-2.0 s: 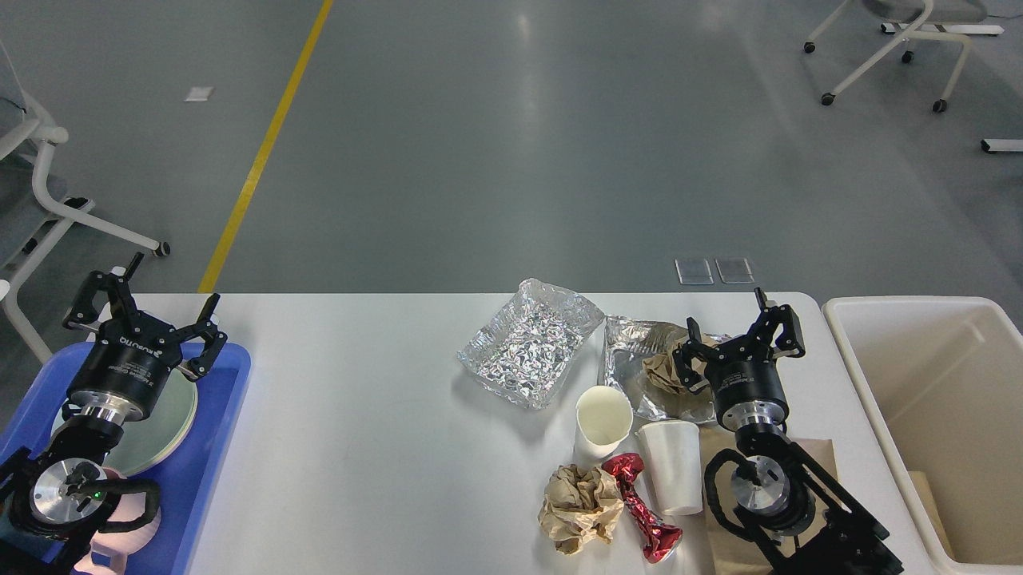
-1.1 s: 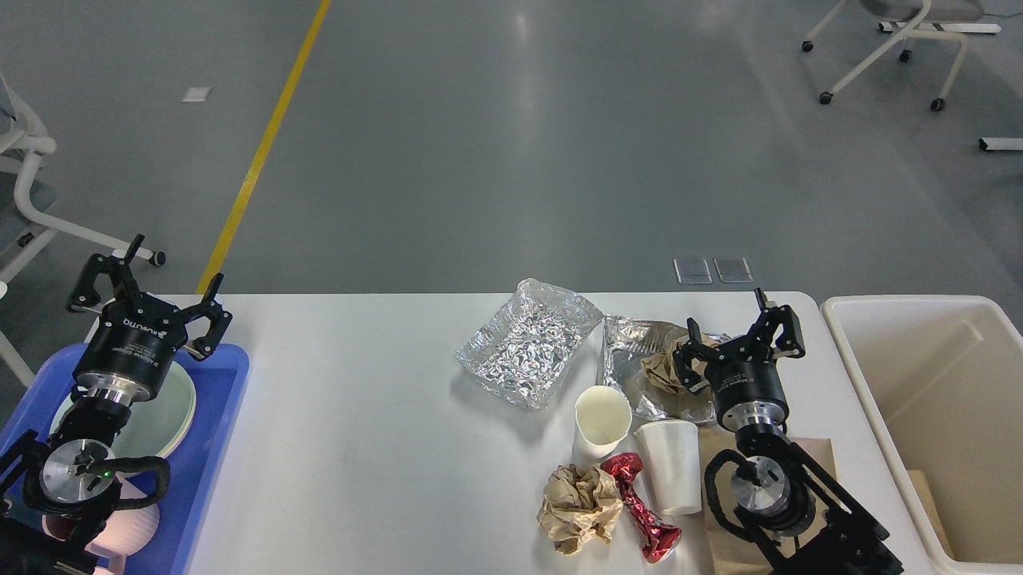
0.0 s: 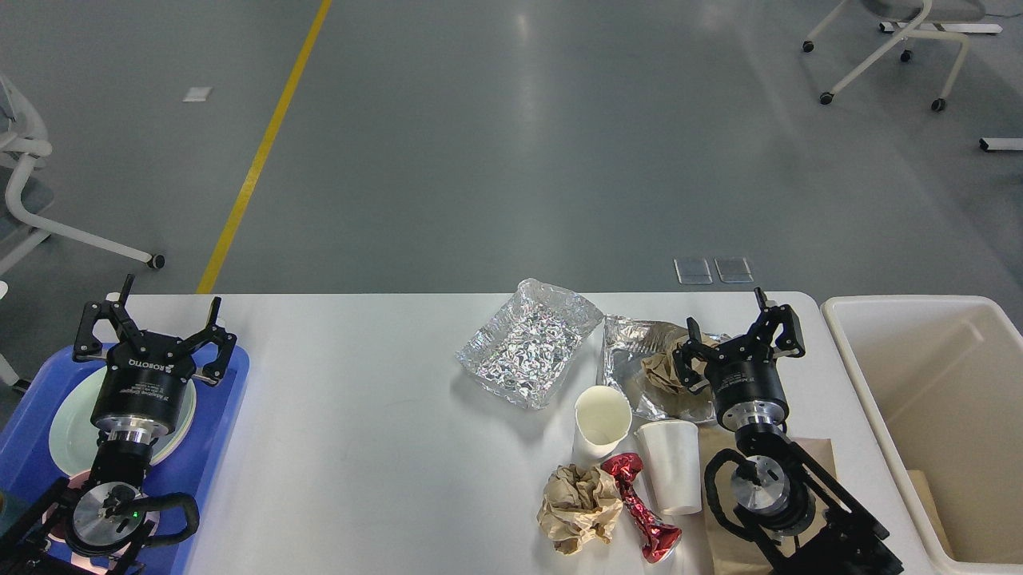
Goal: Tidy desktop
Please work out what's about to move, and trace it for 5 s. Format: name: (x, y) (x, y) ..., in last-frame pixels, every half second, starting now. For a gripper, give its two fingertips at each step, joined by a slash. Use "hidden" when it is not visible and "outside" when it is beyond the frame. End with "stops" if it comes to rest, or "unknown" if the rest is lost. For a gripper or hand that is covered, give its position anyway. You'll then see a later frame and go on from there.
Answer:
robot's right gripper: (756, 289)/(696, 317) (756, 290)/(696, 317) (756, 289)/(696, 317) (758, 274)/(695, 303) (820, 254)/(748, 278) (802, 266)/(733, 291) (799, 274)/(731, 299) (786, 231)/(717, 259) (714, 189)/(676, 244) (661, 252)/(699, 288) (694, 307)/(772, 314)

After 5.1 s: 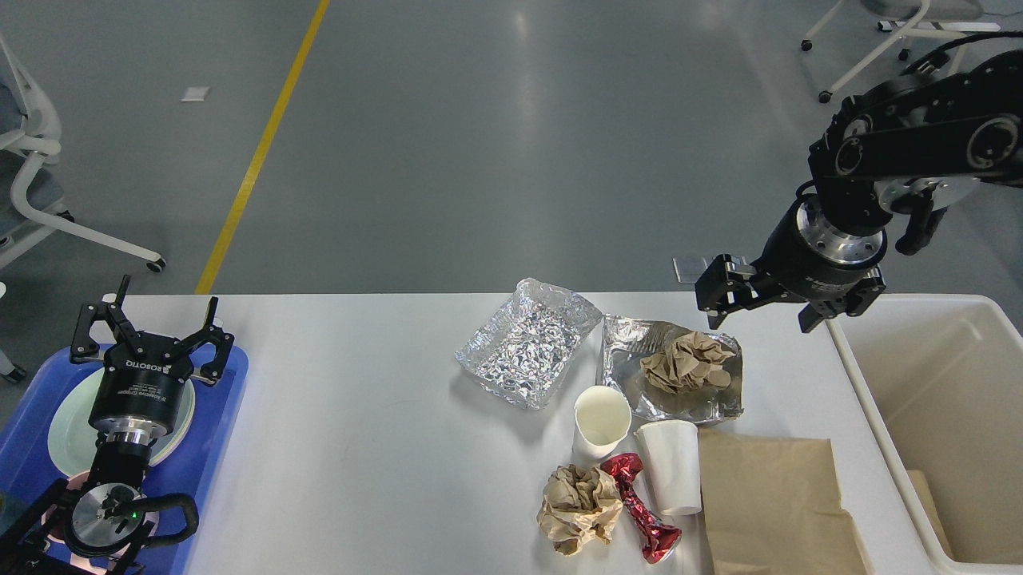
flat brown paper bag: (777, 508) (777, 508) (777, 508) (777, 508) (777, 508) (777, 510) (783, 511) (788, 511) (827, 472) (855, 417) (915, 350)
robot's right gripper: (733, 324)/(821, 324) (744, 333)/(839, 339) (800, 370)/(890, 379) (821, 463)/(901, 477) (792, 512)/(862, 525) (811, 525)/(815, 525) (815, 531)/(815, 531) (818, 533)/(818, 533) (867, 480)/(867, 480) (900, 405)/(900, 405) (979, 349)/(979, 349)

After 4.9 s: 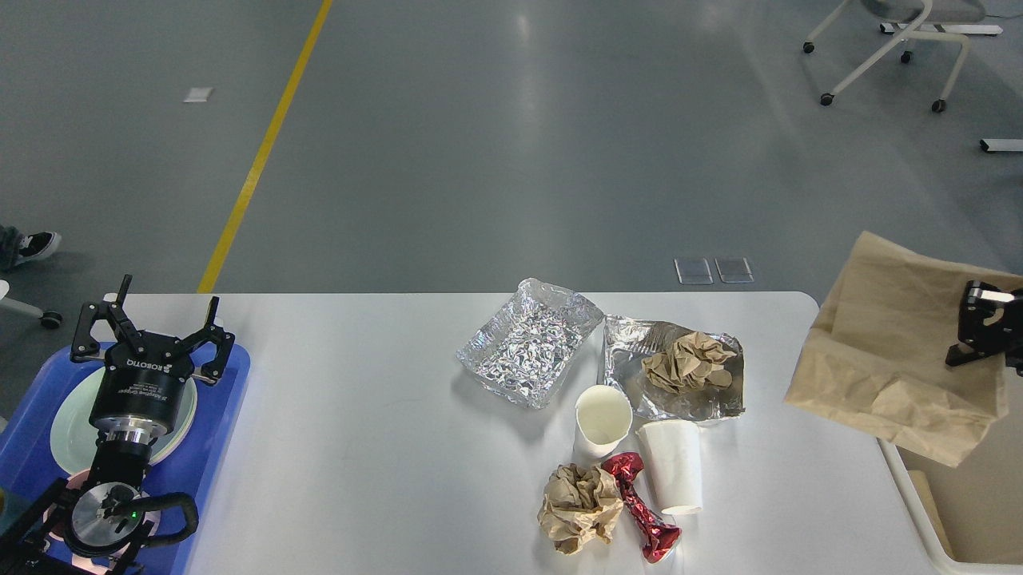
flat brown paper bag: (905, 348) (1003, 361) (979, 408) (966, 426) (957, 439) (955, 493) (954, 506) stops
robot's right gripper: (961, 352)/(961, 352) outside outside (982, 464)/(982, 464) (952, 442)/(1015, 488) (958, 435)/(1021, 479) (926, 379)/(999, 413) (841, 322)/(924, 337) (728, 315)/(818, 317) (717, 340)/(807, 341) (702, 346)/(780, 350)

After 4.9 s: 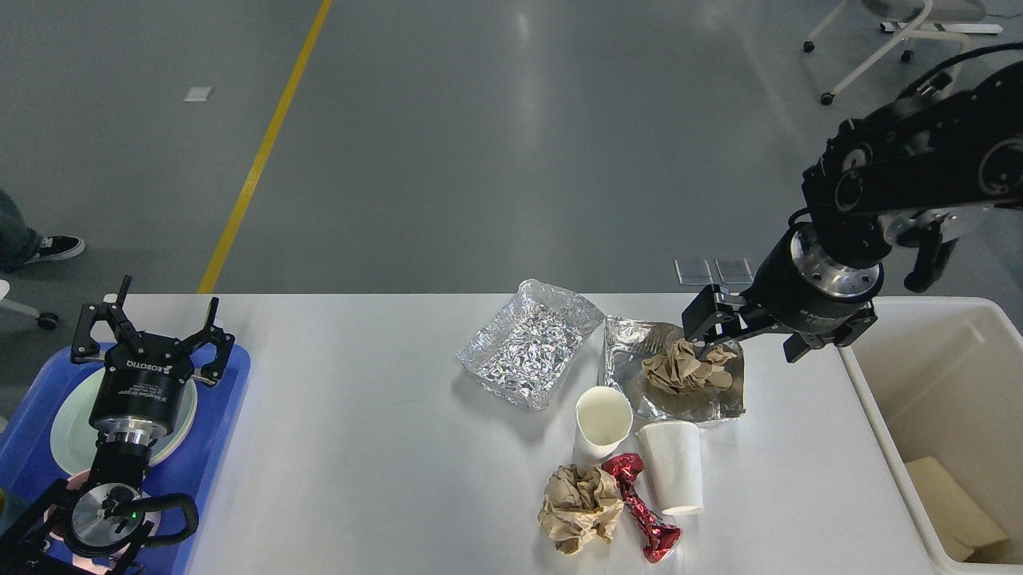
crumpled brown paper: (687, 364) (687, 364) (680, 364) (674, 362) (676, 361) (681, 362) (689, 367) (741, 336) (808, 325) (875, 326) (941, 327)
robot's right gripper: (701, 347)/(781, 351) (689, 340)/(756, 352) (656, 348)/(713, 367) (662, 348)/(717, 367) (665, 346)/(717, 368) (685, 365)/(685, 365) (689, 374)/(689, 374) (747, 339)/(747, 339) (794, 302)/(794, 302) (809, 326)/(809, 326) (989, 336)/(989, 336)

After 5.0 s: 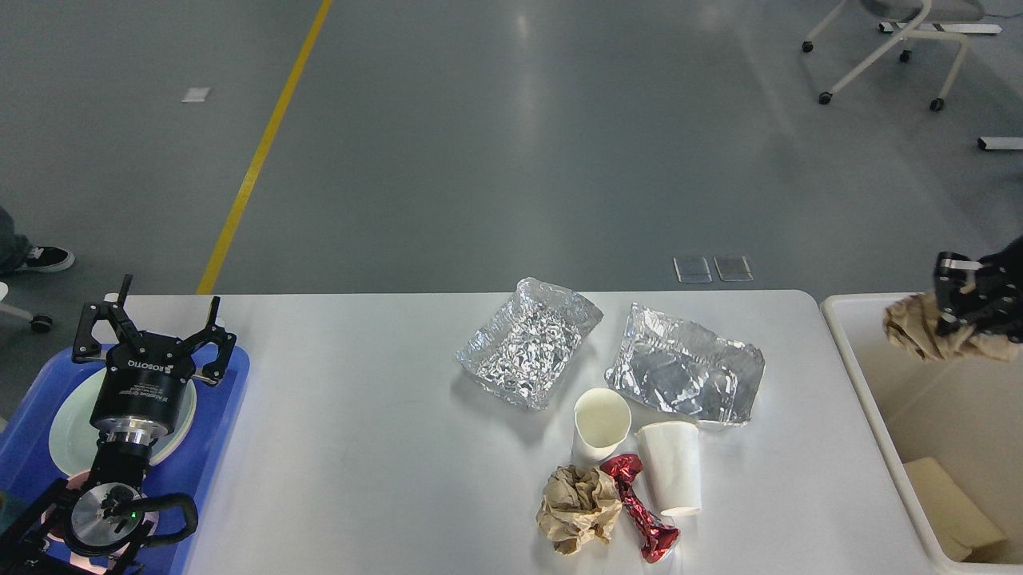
crumpled brown paper: (943, 327) (975, 407) (960, 451) hidden hidden hidden hidden hidden hidden hidden hidden
robot's right gripper: (994, 337)/(994, 337) (1001, 417)/(1001, 417) (961, 472)/(961, 472) (951, 436)/(1014, 484) (934, 424)/(1001, 466) (894, 351)/(977, 364) (795, 307)/(887, 305) (749, 338)/(846, 334) (632, 400)/(714, 384) (583, 466)/(657, 456) (550, 478)/(616, 500)

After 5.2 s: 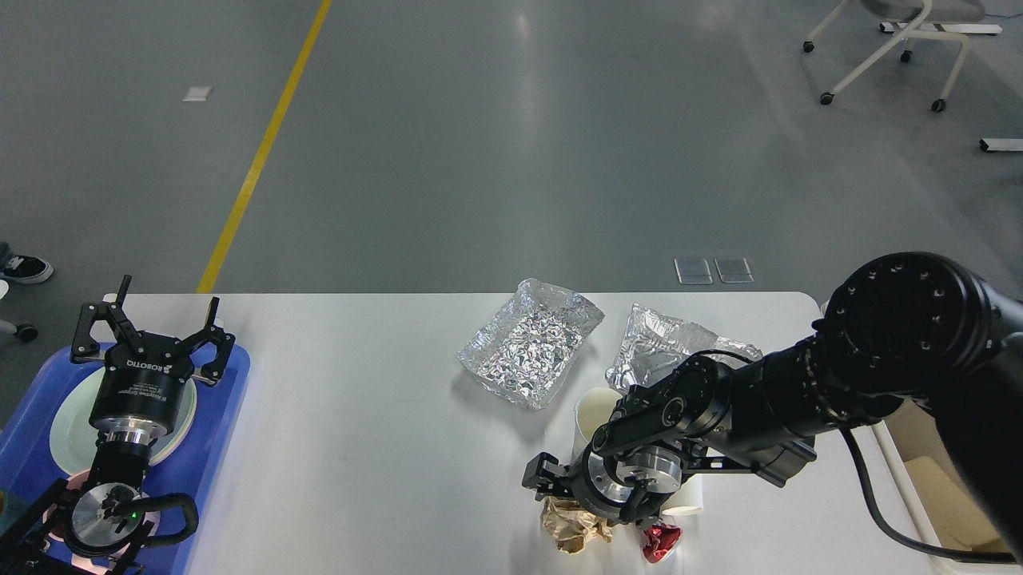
crumpled brown paper: (580, 511) (578, 519) (577, 532) (594, 511) (670, 449) (797, 392) (912, 390) (996, 438) (991, 449) hidden hidden
robot's right gripper: (546, 490)/(609, 513) (556, 502)/(586, 514) (566, 517)/(566, 517) (567, 510)/(567, 510) (654, 434)/(654, 434) (756, 365)/(756, 365) (913, 360)/(913, 360) (1005, 412)/(1005, 412) (952, 453)/(952, 453) (926, 433)/(989, 476) (920, 424)/(983, 465)

